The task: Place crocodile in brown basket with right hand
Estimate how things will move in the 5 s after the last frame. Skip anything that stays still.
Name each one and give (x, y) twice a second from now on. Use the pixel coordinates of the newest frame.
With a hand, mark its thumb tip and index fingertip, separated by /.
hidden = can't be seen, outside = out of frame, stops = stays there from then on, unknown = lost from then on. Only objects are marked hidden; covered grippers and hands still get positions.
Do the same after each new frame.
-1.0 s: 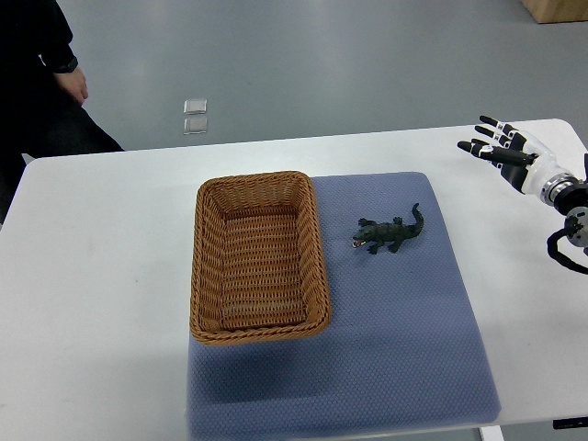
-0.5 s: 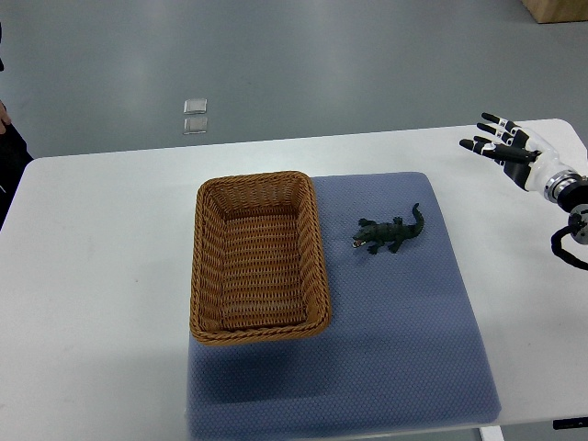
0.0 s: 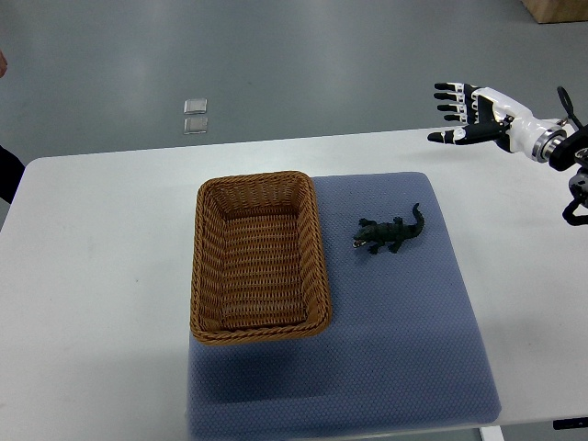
right white and black robot hand: (428, 138)/(435, 85) (410, 177)/(379, 113) (410, 199)/(368, 146) (410, 221)/(358, 179) (410, 239)/(349, 206) (408, 243)/(349, 212) (407, 247)/(348, 218) (408, 255)/(349, 227) (408, 254)/(351, 227) (410, 242)/(367, 232) (410, 238)/(371, 230)

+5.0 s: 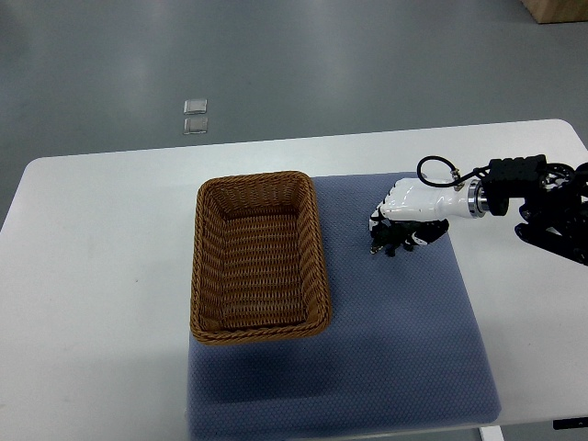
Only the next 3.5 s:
dark green toy crocodile: (398, 232) (375, 194) (339, 175) (264, 232) (251, 279) stops
right white and black robot hand: (410, 238)/(371, 230) (387, 199)/(347, 190) (352, 179)/(309, 172) (280, 229)/(231, 228) (282, 246)/(217, 226) (323, 178)/(277, 124) (386, 132)/(396, 71) (411, 158)/(427, 113)

